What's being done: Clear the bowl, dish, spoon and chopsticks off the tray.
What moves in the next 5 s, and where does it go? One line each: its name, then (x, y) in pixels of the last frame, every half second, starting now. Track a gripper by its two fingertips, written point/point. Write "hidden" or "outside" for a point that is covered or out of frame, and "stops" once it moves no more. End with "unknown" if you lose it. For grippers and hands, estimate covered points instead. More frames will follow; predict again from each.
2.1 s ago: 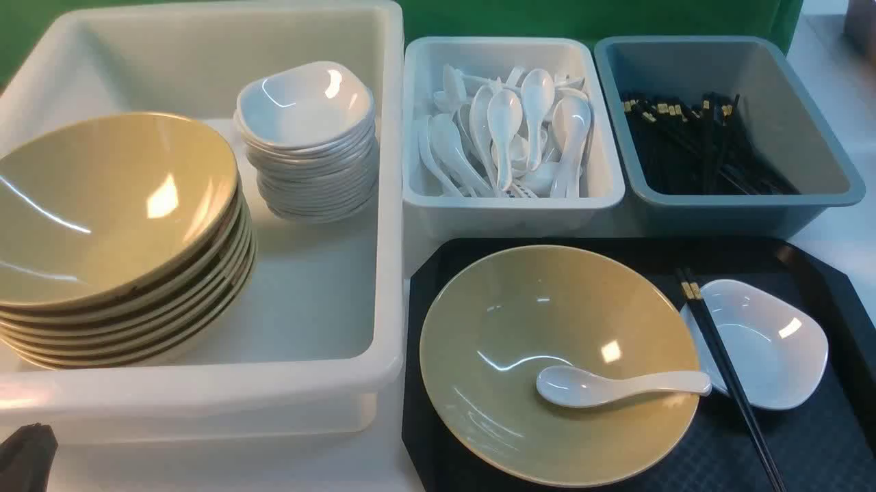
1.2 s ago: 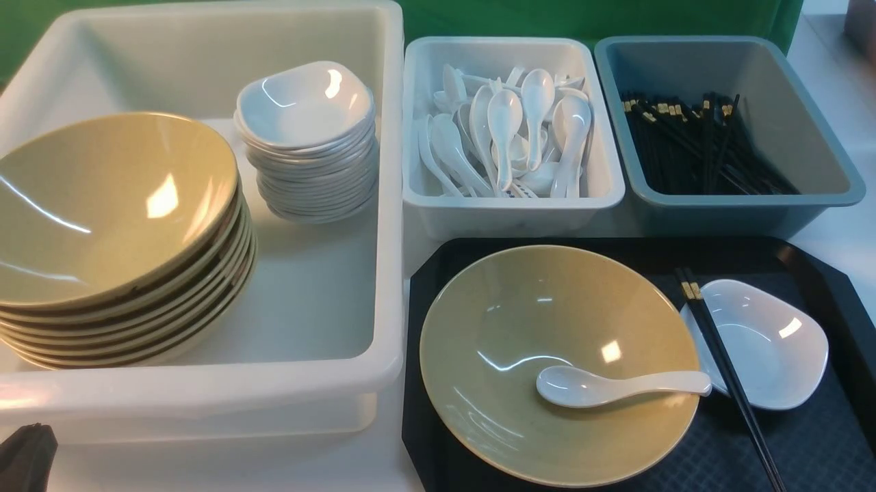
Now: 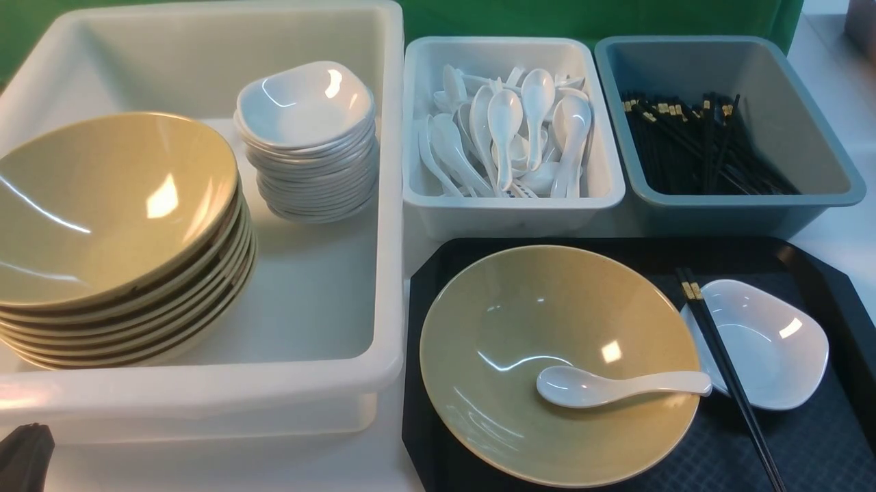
black chopsticks: (734, 384) (734, 384) (734, 384) (734, 384) (734, 384) (734, 384) (734, 384) (736, 378) (753, 265) (753, 160) (719, 121)
robot's left gripper: (41, 439)/(41, 439) (48, 431)/(48, 431) (74, 398)/(74, 398) outside (96, 221)/(96, 221) (430, 300)/(430, 300) (423, 327)/(423, 327) (424, 326)/(424, 326) (418, 335)/(418, 335) (421, 329)/(421, 329) (414, 338)/(414, 338)
robot's right gripper: outside outside outside outside outside (790, 337)/(794, 334) (709, 330)/(753, 316) (692, 344)/(734, 331) (721, 326)/(728, 323) (725, 71)/(734, 68) (691, 43)/(697, 44)

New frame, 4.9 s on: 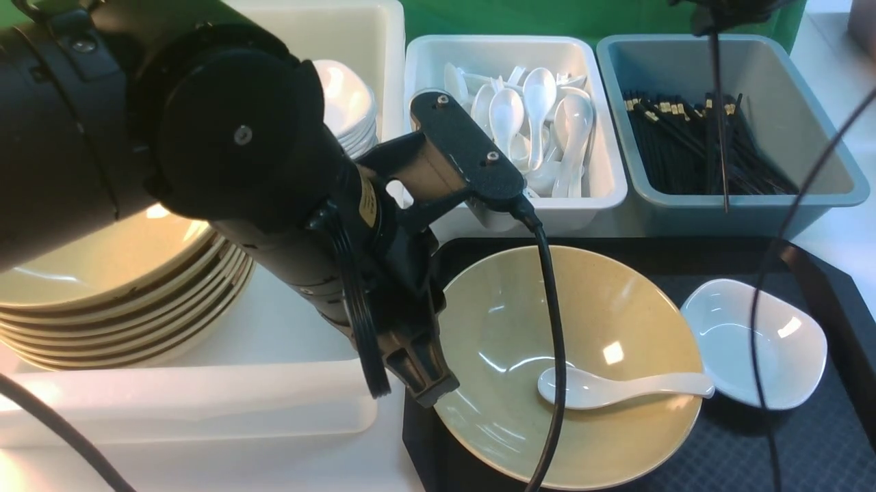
black chopsticks: (719, 100) (720, 180) (720, 170) stops
white soup spoon: (619, 387) (619, 387) (619, 387) (619, 387) (619, 387) (619, 387) (619, 387) (616, 368) (559, 132) (543, 141) (534, 144)
robot's left gripper: (420, 331)/(420, 331) (408, 344)/(408, 344) (404, 347)/(404, 347) (303, 285)/(303, 285) (242, 273)/(242, 273) (299, 345)/(299, 345) (393, 310)/(393, 310) (383, 290)/(383, 290) (276, 276)/(276, 276) (319, 305)/(320, 306) (411, 194)/(451, 227)
robot's right gripper: (696, 29)/(703, 29) (683, 89)/(706, 93) outside outside outside (654, 368)/(654, 362) (621, 407)/(622, 355) (618, 403)/(617, 375) (540, 94)/(560, 75) (508, 73)/(556, 60) (647, 22)/outside

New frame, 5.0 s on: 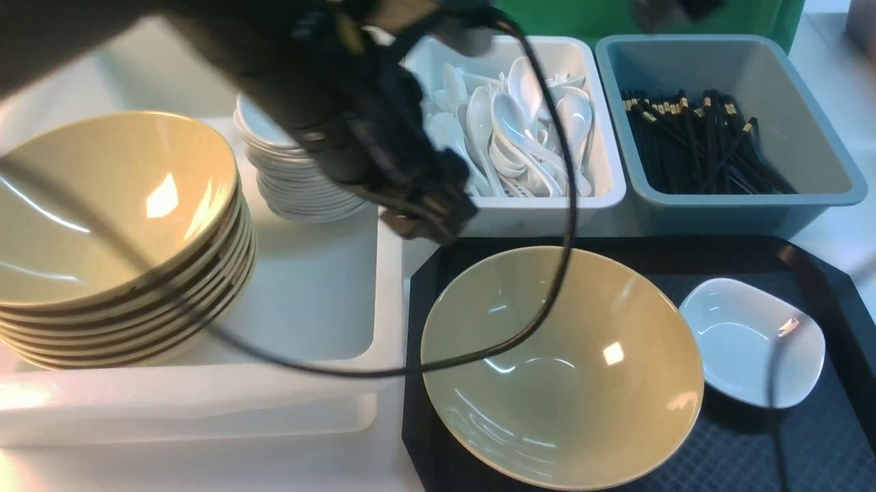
large tan bowl: (563, 368) (563, 368) (579, 369) (470, 222) (106, 108) (71, 185) (89, 197) stops
small white dish: (749, 343) (749, 343) (749, 343) (749, 343) (749, 343) (749, 343) (749, 343) (749, 343) (749, 343) (749, 344) (701, 227)
robot's left gripper: (411, 194)/(451, 227) (484, 226)/(515, 262) (505, 283)/(515, 294) (401, 64)/(403, 65) outside outside outside (375, 143)/(432, 167) (644, 284)/(695, 310) (688, 331)/(717, 344) (662, 158)/(663, 159)
robot's right gripper: (647, 22)/outside (842, 277)/outside outside (816, 243)/(841, 221) (636, 284)/(651, 256) (621, 283)/(636, 254) (629, 281)/(643, 251) (824, 250)/(848, 223) outside outside outside

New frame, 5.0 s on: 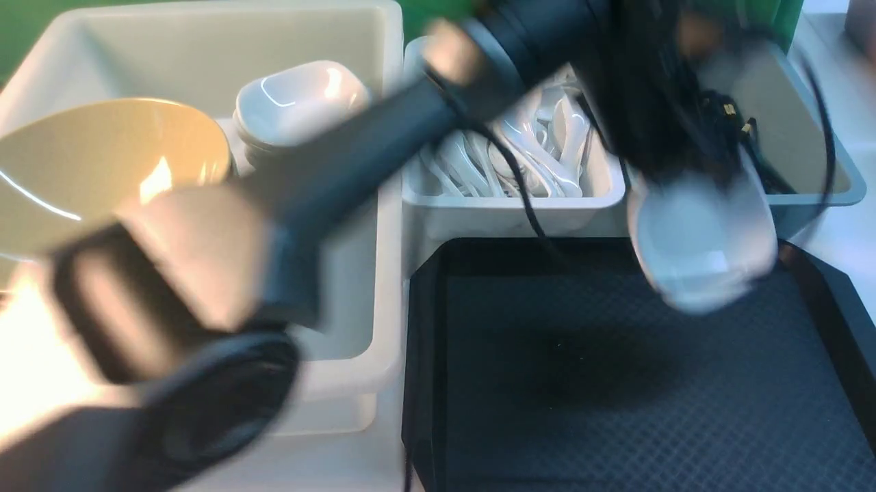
small white dish: (701, 227) (407, 14) (268, 52) (299, 94) (305, 102) stops
robot's left gripper: (662, 158)/(663, 159) outside (236, 30)/(238, 30) (215, 71)/(273, 79) outside (26, 150)/(26, 150) outside outside stops
robot's right gripper: outside (615, 289)/(617, 283) (562, 280)/(564, 275) (599, 266)/(602, 259) (666, 195)/(670, 187) (706, 199)/(712, 190) (809, 252)/(816, 240) (822, 258)/(831, 243) (820, 261)/(829, 244) outside outside

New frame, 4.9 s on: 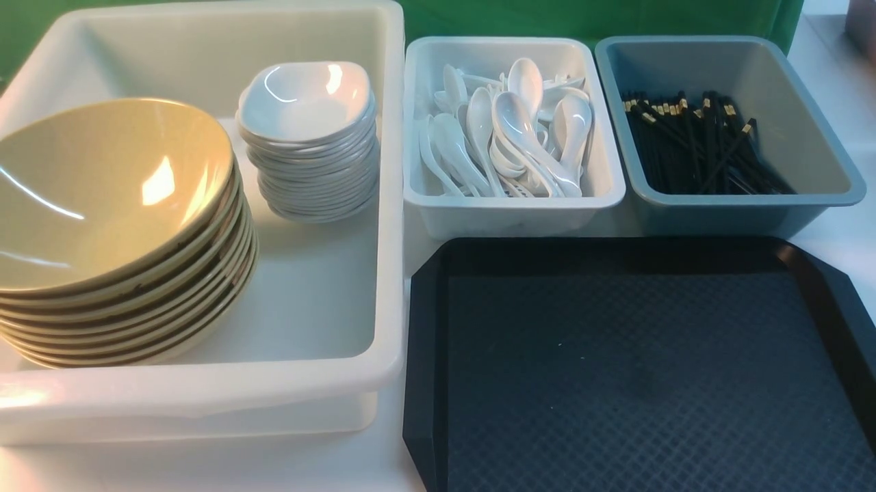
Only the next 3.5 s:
robot's left gripper: outside outside outside (20, 401)/(20, 401) (10, 401)/(10, 401) (44, 440)/(44, 440) (28, 441)/(28, 441) (28, 441)/(28, 441)

